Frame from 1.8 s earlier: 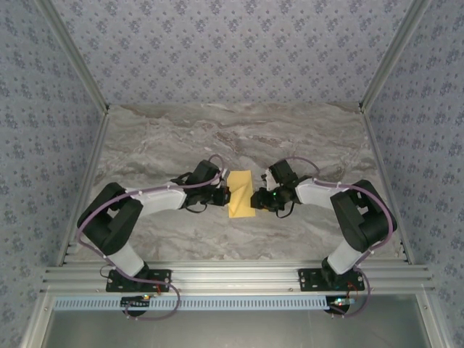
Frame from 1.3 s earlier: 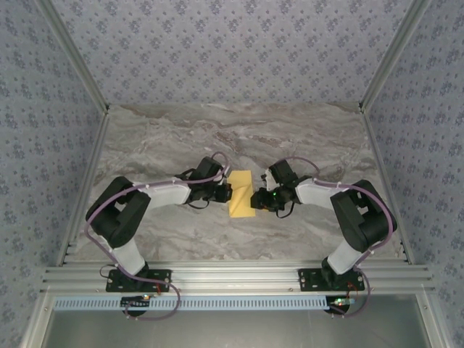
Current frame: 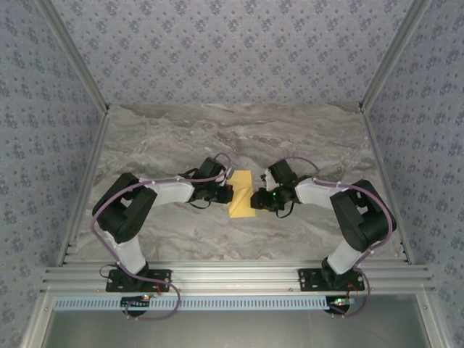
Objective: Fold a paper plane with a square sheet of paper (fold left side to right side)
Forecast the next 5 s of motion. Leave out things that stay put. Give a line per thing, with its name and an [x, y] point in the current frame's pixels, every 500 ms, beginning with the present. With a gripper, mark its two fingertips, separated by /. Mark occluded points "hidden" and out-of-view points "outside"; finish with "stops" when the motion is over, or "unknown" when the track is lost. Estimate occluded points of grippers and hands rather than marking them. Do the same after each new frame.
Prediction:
robot's left gripper: [231, 197]/[231, 197] [231, 197]/[231, 197] [231, 197]/[231, 197] [231, 197]/[231, 197] [231, 196]/[231, 196] [230, 196]/[230, 196] [230, 196]/[230, 196] [228, 190]/[231, 191] [234, 205]/[237, 205] [237, 210]/[240, 210] [234, 211]/[237, 211]
robot's right gripper: [251, 207]/[257, 208] [251, 207]/[257, 208] [251, 207]/[257, 208] [244, 191]/[249, 193] [236, 185]/[240, 187] [238, 190]/[242, 191] [240, 193]/[245, 194] stops

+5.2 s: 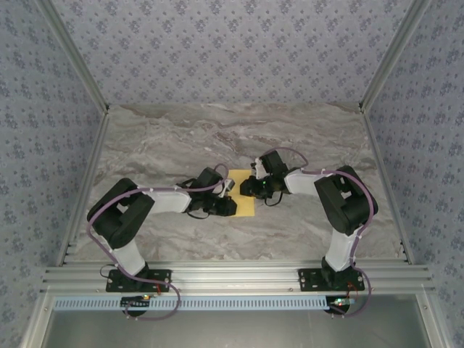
robot's left gripper: [233, 211]/[236, 211] [233, 212]/[233, 212] [233, 212]/[233, 212] [233, 212]/[233, 212] [233, 212]/[233, 212] [233, 211]/[233, 211] [233, 212]/[233, 212] [233, 212]/[233, 212] [235, 211]/[235, 211] [242, 204]/[242, 204] [237, 209]/[237, 209]
robot's right gripper: [240, 193]/[245, 195] [244, 195]/[246, 195] [236, 202]/[236, 202] [235, 203]/[235, 203] [239, 201]/[240, 201] [253, 192]/[254, 192] [256, 190]/[257, 190] [244, 196]/[245, 196] [245, 200]/[246, 200] stops

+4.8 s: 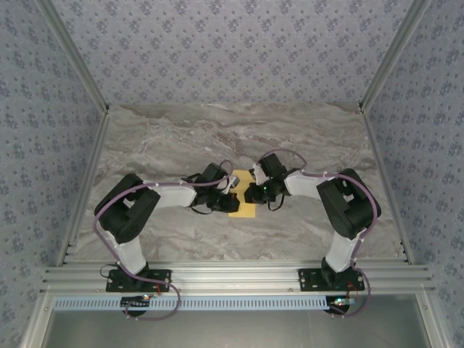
yellow paper sheet: [243, 194] [243, 194] [244, 194] [244, 194] [244, 194] [244, 193] [244, 187] [246, 160] [235, 147] [227, 144] [226, 149]
robot's left gripper: [238, 208]/[238, 209] [235, 210]/[235, 210] [229, 215]/[229, 215] [219, 214]/[223, 214] [233, 194]/[240, 194] [232, 194]/[233, 194] [230, 192]/[232, 192] [203, 179]/[219, 175] [219, 168]/[226, 166] [220, 160]/[221, 161] [220, 164]/[220, 164]
robot's right gripper: [246, 201]/[247, 201] [247, 201]/[247, 201] [247, 201]/[247, 201] [247, 191]/[255, 192] [257, 194]/[268, 195] [250, 197]/[260, 199] [240, 191]/[246, 193] [248, 170]/[248, 170] [236, 148]/[236, 148] [230, 147]/[230, 147] [232, 153]/[235, 153]

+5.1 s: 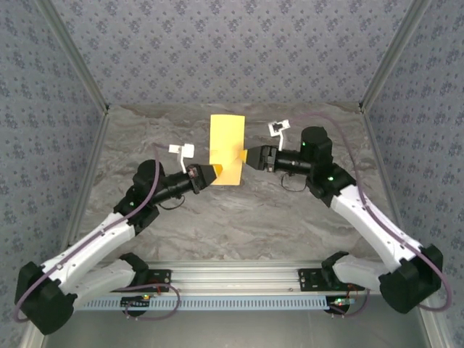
yellow paper sheet: [226, 149] [222, 167] [217, 179] [227, 197] [231, 197] [233, 196] stops
robot's left gripper: [221, 167]/[221, 167] [214, 186]/[214, 186] [218, 196]/[218, 196] [233, 206]/[234, 206] [239, 202]/[252, 208] [206, 197]/[220, 194] [211, 200]/[223, 195] [213, 201]/[225, 196] [217, 203]/[226, 198] [223, 202]/[226, 200] [224, 200]/[225, 199]
robot's right gripper: [240, 154]/[246, 154] [300, 169]/[327, 174] [312, 173]/[340, 179] [316, 177]/[346, 182] [310, 178]/[339, 182] [263, 185]/[279, 186] [235, 178]/[243, 179] [238, 181]/[245, 182] stops

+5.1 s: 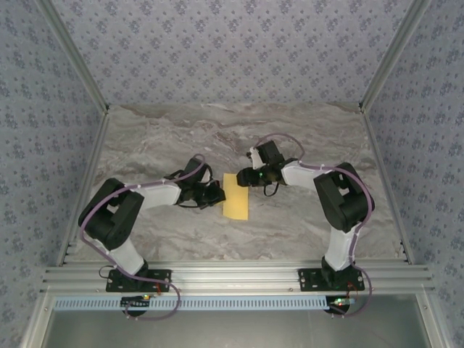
robot's left gripper: [225, 200]/[225, 200] [226, 201]/[226, 201] [227, 200]/[227, 200] [227, 201]/[227, 201] [214, 186]/[218, 184] [234, 178]/[235, 177] [240, 184]/[240, 184] stops
robot's right gripper: [238, 181]/[248, 181] [238, 207]/[252, 195] [230, 228]/[240, 212] [227, 213]/[228, 212] [230, 215]/[230, 215] [229, 213]/[229, 213] [232, 210]/[232, 210] [239, 201]/[239, 201] stops

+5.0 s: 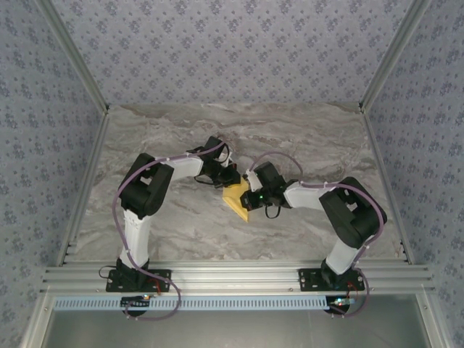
robot's left gripper: [240, 184]/[240, 184] [240, 184]/[240, 184] [238, 184]/[239, 183] [225, 172]/[225, 172] [232, 199]/[232, 199] [232, 202]/[232, 202] stops
robot's right gripper: [241, 203]/[241, 203] [242, 203]/[242, 203] [241, 203]/[241, 203] [241, 203]/[241, 203] [240, 204]/[240, 204] [240, 204]/[240, 204] [240, 203]/[242, 203] [242, 197]/[246, 196] [234, 216]/[238, 216] [237, 219]/[241, 218] [239, 221]/[242, 221]

